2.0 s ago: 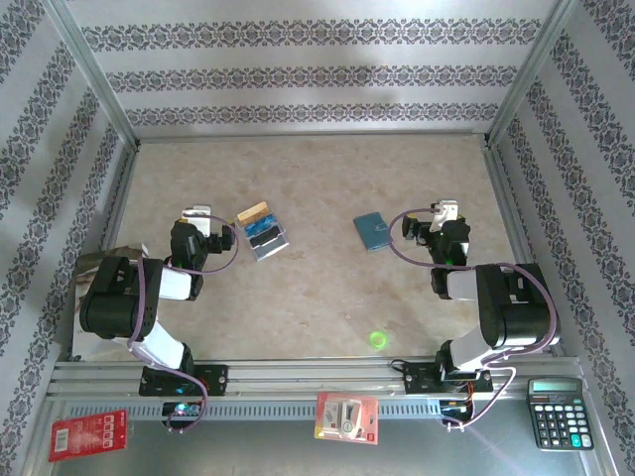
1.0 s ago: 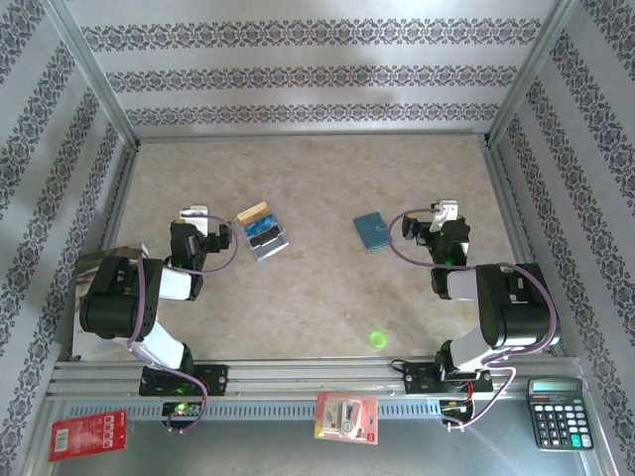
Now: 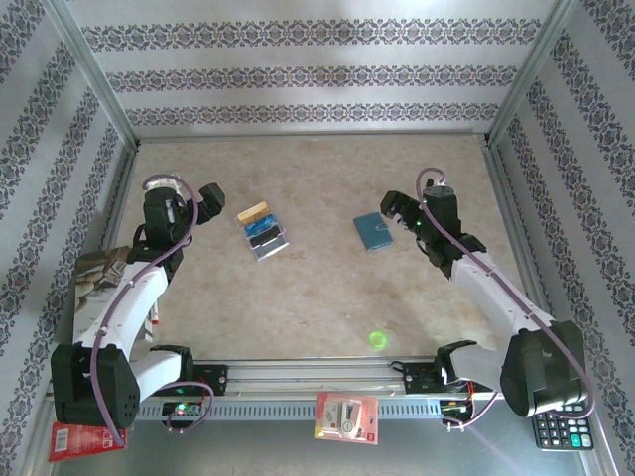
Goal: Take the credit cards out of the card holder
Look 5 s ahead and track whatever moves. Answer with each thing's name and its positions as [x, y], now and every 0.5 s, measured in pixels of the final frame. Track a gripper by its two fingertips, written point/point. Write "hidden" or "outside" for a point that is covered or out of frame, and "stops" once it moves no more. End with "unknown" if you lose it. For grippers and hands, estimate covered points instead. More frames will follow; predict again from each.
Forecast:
teal card holder: [373, 231] [373, 231] [373, 231] [373, 231] [373, 231] [373, 231] [370, 232] [347, 243] [332, 250] [330, 251] [321, 254]
clear card stand with cards: [262, 231] [262, 231] [262, 231] [262, 231] [260, 226] [257, 218] stops
robot's left gripper: [185, 203]/[215, 189] [216, 217]/[249, 207] [271, 242]/[305, 241] [284, 261]/[315, 261] [267, 247]/[298, 245] [256, 234]/[287, 229] [250, 228]/[280, 218] [255, 232]/[284, 222] [278, 239]/[300, 226] [298, 254]/[312, 244] [301, 256]/[311, 251]
robot's right gripper: [389, 199]/[418, 214] [353, 216]/[382, 230] [352, 220]/[381, 234] [369, 223]/[398, 239] [364, 224]/[393, 239] [355, 222]/[384, 231] [350, 225]/[379, 231] [316, 240]/[343, 247] [342, 230]/[360, 235] [338, 249]/[347, 251] [331, 252]/[339, 254]

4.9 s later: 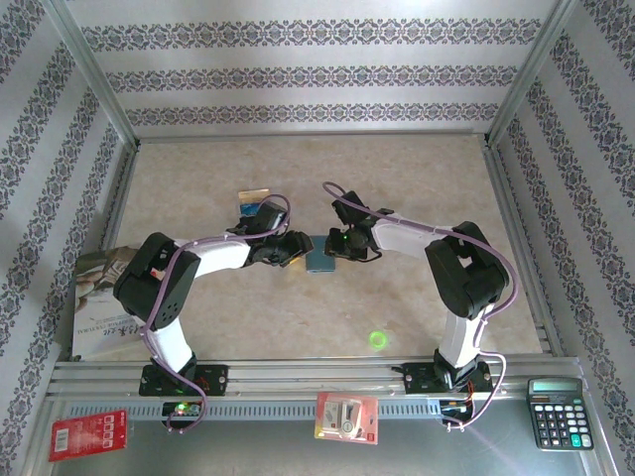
teal card holder: [320, 254] [321, 254] [322, 254] [323, 252] [322, 252] [321, 252] [320, 252] [320, 252] [316, 254] [304, 253] [303, 252]
robot's left gripper: [300, 255]/[311, 249] [306, 257]/[314, 254] [307, 259]/[315, 256] [311, 255]/[311, 255] [310, 252]/[310, 252] [310, 252]/[310, 252] [309, 253]/[309, 253] [309, 253]/[309, 253] [298, 252]/[309, 248] [267, 238]/[291, 228] [243, 230]/[271, 217]
robot's right gripper: [330, 252]/[338, 254] [332, 252]/[338, 253] [332, 252]/[338, 253] [333, 251]/[342, 252] [324, 245]/[338, 247] [319, 250]/[334, 252] [329, 250]/[339, 251] [337, 250]/[346, 252] [340, 252]/[341, 252] [318, 239]/[318, 239] [309, 233]/[309, 233]

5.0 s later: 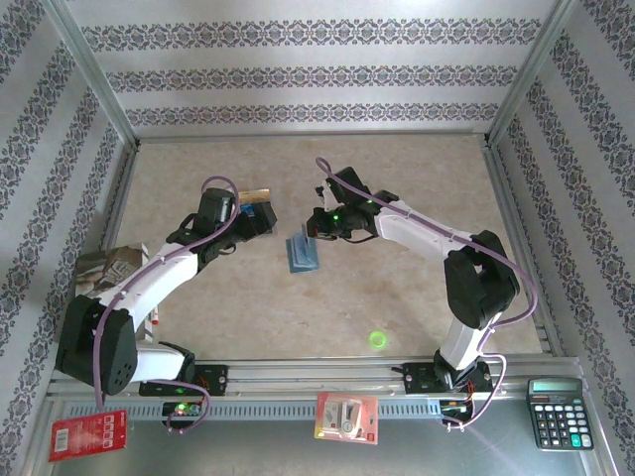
teal card holder: [303, 252] [301, 251] [312, 250] [314, 251] [314, 253] [314, 253] [314, 253] [314, 253] [315, 253] stops
robot's left gripper: [243, 230]/[271, 216] [263, 240]/[282, 232] [312, 242]/[316, 241] [323, 247]/[323, 247] [323, 250]/[323, 250] [323, 250]/[323, 250] [303, 234]/[313, 232] [287, 249]/[297, 246] [291, 255]/[296, 254] [295, 254]/[295, 254] [302, 252]/[302, 252]
robot's right gripper: [309, 233]/[309, 233] [324, 232]/[324, 232] [347, 244]/[347, 244] [344, 245]/[349, 246] [342, 237]/[345, 238] [338, 252]/[338, 252] [339, 256]/[339, 256] [339, 256]/[339, 256] [339, 256]/[339, 256] [338, 256]/[339, 256] [320, 253]/[327, 254]

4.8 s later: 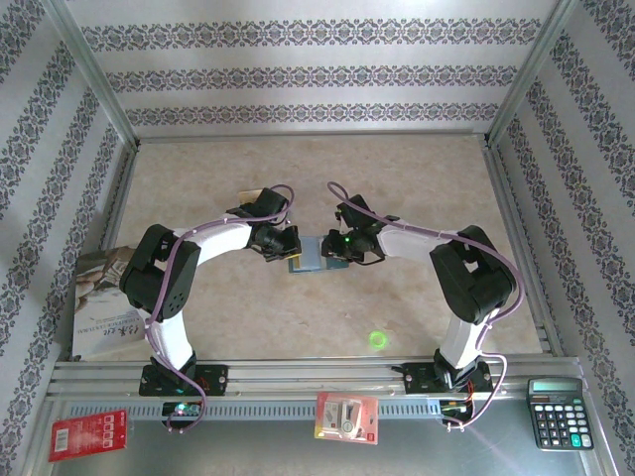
robot's left gripper: [299, 253]/[299, 253] [304, 251]/[305, 251] [301, 251]/[307, 249] [299, 251]/[304, 249] [300, 251]/[305, 250] [308, 253]/[311, 252] [318, 246]/[321, 245] [336, 244]/[347, 239] [302, 230]/[315, 224] [274, 244]/[288, 234] [291, 254]/[300, 249]
robot's right gripper: [325, 253]/[330, 255] [317, 256]/[327, 258] [320, 258]/[325, 260] [321, 259]/[325, 260] [321, 259]/[325, 260] [321, 258]/[325, 259] [333, 241]/[340, 244] [354, 232]/[362, 237] [333, 237]/[346, 240] [312, 256]/[328, 256] [320, 258]/[329, 258]

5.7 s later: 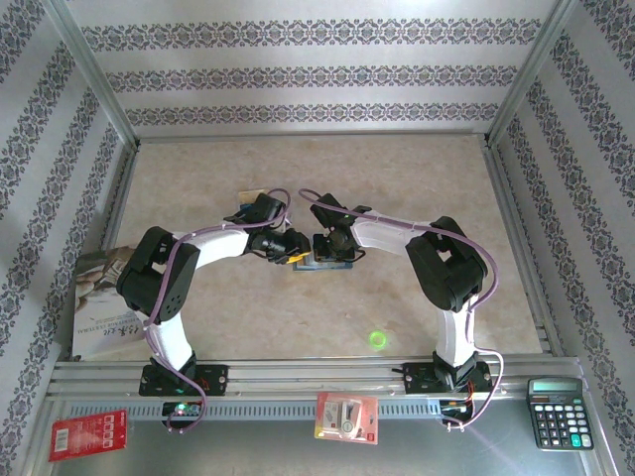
robot's left gripper: [302, 256]/[310, 252] [307, 258]/[310, 256] [318, 253]/[322, 250] [336, 244]/[346, 240] [296, 235]/[310, 230] [284, 244]/[295, 238] [303, 258]/[311, 254] [306, 258]/[312, 255] [311, 256]/[313, 255] [305, 252]/[305, 252] [307, 251]/[316, 248]
robot's right gripper: [321, 258]/[328, 259] [322, 258]/[328, 258] [328, 244]/[337, 246] [357, 233]/[368, 237] [329, 236]/[344, 238] [322, 258]/[337, 257] [326, 258]/[338, 258] [327, 258]/[338, 257] [328, 257]/[337, 257] [332, 249]/[344, 250] [339, 238]/[350, 241]

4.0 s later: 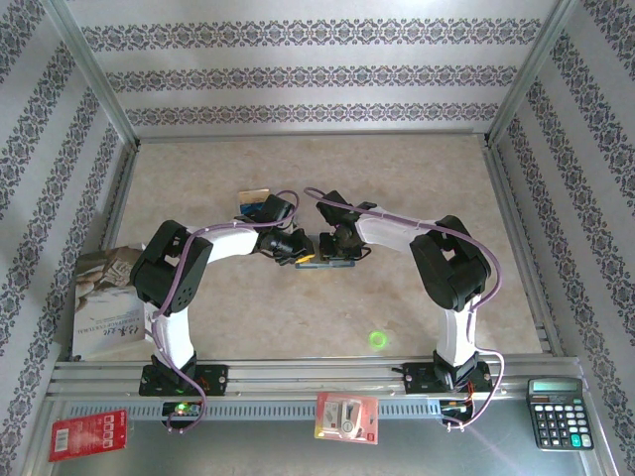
teal card holder: [324, 251] [319, 252] [314, 252] stops
black credit card: [313, 250] [316, 251] [320, 252] [322, 253] [322, 252] [320, 252] [319, 252] [317, 252] [315, 251] [309, 244] [300, 228]
robot's left gripper: [311, 256]/[313, 255] [305, 252]/[305, 252] [307, 251]/[316, 248] [315, 248]/[326, 242] [303, 246]/[311, 242] [309, 247]/[315, 244] [308, 252]/[312, 250] [309, 253]/[311, 252] [310, 254]/[311, 253] [302, 254]/[302, 254] [283, 244]/[283, 244]
robot's right gripper: [328, 257]/[337, 257] [332, 248]/[344, 249] [339, 238]/[350, 241] [344, 236]/[355, 238] [328, 254]/[335, 255] [326, 258]/[333, 259] [327, 259]/[332, 259] [327, 258]/[332, 258] [327, 258]/[332, 259] [328, 257]/[332, 258] [318, 242]/[328, 245]

